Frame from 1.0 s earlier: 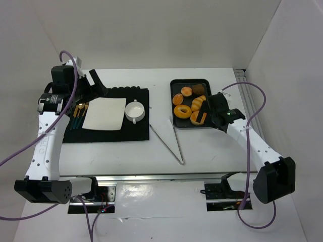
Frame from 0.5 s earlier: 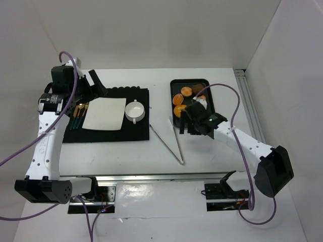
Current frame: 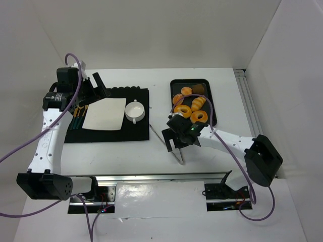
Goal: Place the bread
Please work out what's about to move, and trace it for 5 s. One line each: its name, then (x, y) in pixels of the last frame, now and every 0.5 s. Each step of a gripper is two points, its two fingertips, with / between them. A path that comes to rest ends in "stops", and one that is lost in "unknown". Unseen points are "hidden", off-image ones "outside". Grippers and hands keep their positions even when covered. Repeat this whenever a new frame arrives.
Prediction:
metal tongs: (171, 142) (171, 142) (166, 138) (176, 129) (198, 109) (207, 108) (205, 110) (205, 110) (203, 98) (129, 108) (120, 117)
striped croissant bread: (198, 103) (198, 103) (198, 103) (198, 103) hidden (198, 103) (198, 103) (199, 102) (195, 85) (112, 100) (106, 113)
robot's left gripper: (93, 99)/(110, 93) (95, 99)/(111, 93) (98, 101)/(113, 95) (98, 101)/(113, 95) (98, 101)/(113, 95) (98, 101)/(113, 95) (98, 101)/(113, 95) (97, 101)/(112, 95) (86, 100)/(101, 92) (73, 99)/(88, 88) (74, 101)/(89, 90)
robot's right gripper: (169, 148)/(184, 143) (165, 152)/(179, 145) (158, 144)/(172, 137) (167, 137)/(170, 136) (202, 111)/(207, 112) (204, 109)/(211, 112) (201, 111)/(210, 115) (203, 111)/(208, 113) (200, 98)/(204, 100) (126, 110)/(130, 109) (116, 121)/(125, 118)

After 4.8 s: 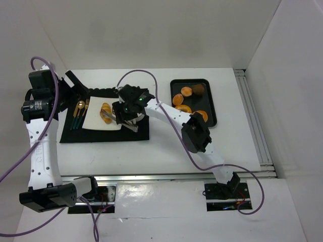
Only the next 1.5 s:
metal tongs: (120, 120) (123, 110) (159, 117) (167, 131)
robot's left gripper: (73, 100)/(88, 90) (74, 101)/(89, 90) (74, 101)/(89, 90) (79, 105)/(93, 94)
robot's right gripper: (117, 123)/(126, 120) (120, 111)/(130, 109) (158, 120)/(168, 117) (160, 135)/(175, 130)

